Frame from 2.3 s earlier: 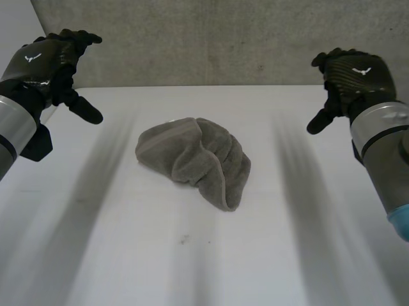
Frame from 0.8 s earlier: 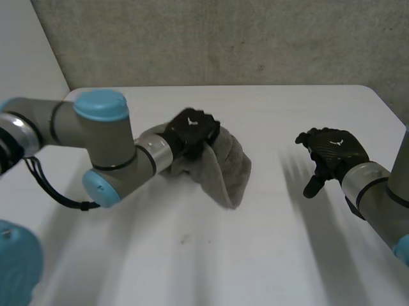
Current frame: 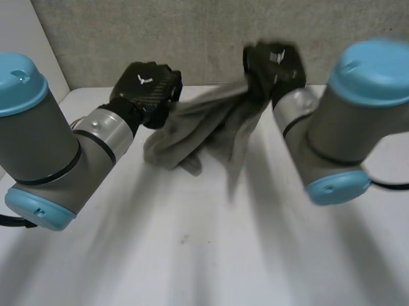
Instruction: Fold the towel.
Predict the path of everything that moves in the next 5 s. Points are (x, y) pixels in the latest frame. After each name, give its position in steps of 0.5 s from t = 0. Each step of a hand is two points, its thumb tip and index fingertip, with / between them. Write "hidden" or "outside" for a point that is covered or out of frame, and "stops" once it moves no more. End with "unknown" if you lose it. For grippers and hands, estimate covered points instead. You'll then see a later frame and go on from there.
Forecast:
gray towel: (206, 131) (203, 87) (199, 44) (200, 37) (216, 175) (219, 176) (236, 161) (237, 152) (225, 161) (214, 173) (206, 184)
left robot hand: (168, 112)/(175, 102) (153, 75)/(160, 67) (138, 38)/(145, 31) (135, 45)/(142, 39) (180, 226)/(189, 215) (182, 218)/(190, 207) (157, 156)/(166, 147) (152, 104)/(160, 96) (163, 131)/(173, 115) (168, 190)/(181, 162) (168, 232)/(185, 197)
right robot hand: (253, 89)/(247, 75) (253, 62)/(247, 49) (253, 36)/(247, 23) (255, 45)/(248, 33) (266, 198)/(255, 187) (303, 199)/(296, 187) (335, 168)/(323, 151) (314, 124)/(303, 107) (291, 131)/(283, 117) (290, 170)/(279, 155) (290, 201)/(277, 186)

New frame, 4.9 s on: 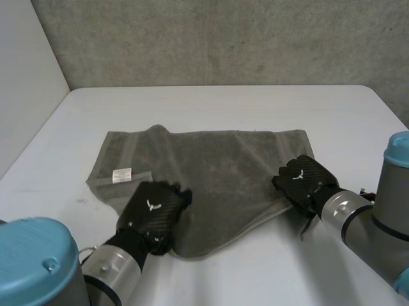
gray towel: (206, 184) (207, 185) (208, 185) (208, 185) (208, 185) (208, 185) (223, 176) (234, 163) (207, 73) (195, 74) (205, 152)
left robot hand: (171, 237)/(189, 200) (157, 211)/(172, 186) (146, 190)/(158, 176) (145, 188)/(157, 178) (144, 188)/(156, 177) (143, 189)/(154, 179) (101, 146)/(112, 136) (92, 111)/(101, 100) (86, 60)/(94, 48) (80, 83)/(87, 72) (89, 157)/(96, 149)
right robot hand: (289, 200)/(276, 185) (293, 205)/(279, 190) (296, 210)/(282, 195) (296, 212)/(281, 197) (296, 213)/(281, 198) (297, 212)/(283, 196) (329, 174)/(313, 157) (323, 128)/(311, 114) (299, 76)/(290, 62) (297, 106)/(285, 90) (302, 182)/(291, 165)

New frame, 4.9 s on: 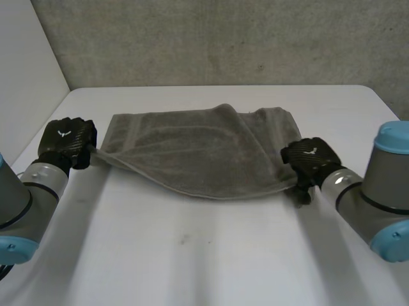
gray towel: (204, 152) (207, 155) (224, 186) (224, 173) (226, 165) (227, 168) (229, 170) (232, 170) (235, 170) (241, 171) (249, 176)
left robot hand: (88, 154)/(95, 146) (93, 170)/(100, 162) (78, 209)/(88, 201) (104, 161)/(113, 152) (120, 132)/(128, 119) (119, 134)/(129, 108) (118, 135)/(131, 98) (117, 146)/(129, 104) (115, 159)/(127, 114) (114, 169)/(125, 122) (112, 167)/(123, 118)
right robot hand: (298, 180)/(285, 161) (319, 188)/(313, 178) (363, 211)/(350, 201) (328, 165)/(319, 154) (311, 135)/(304, 119) (322, 129)/(312, 100) (333, 124)/(320, 82) (346, 138)/(336, 103) (360, 158)/(353, 133) (361, 161)/(355, 145) (288, 128)/(277, 108)

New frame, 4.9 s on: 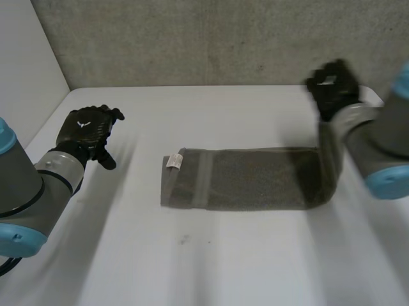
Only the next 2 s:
gray towel: (256, 176) (224, 178) stops
left robot hand: (112, 166)/(122, 118) (114, 168)/(125, 119) (178, 172)/(196, 124) (197, 176)/(212, 138) (210, 190)/(227, 150)
right robot hand: (321, 112)/(311, 91) (157, 193)/(144, 177) (272, 201)/(256, 151) (281, 208)/(268, 166) (281, 208)/(269, 168)

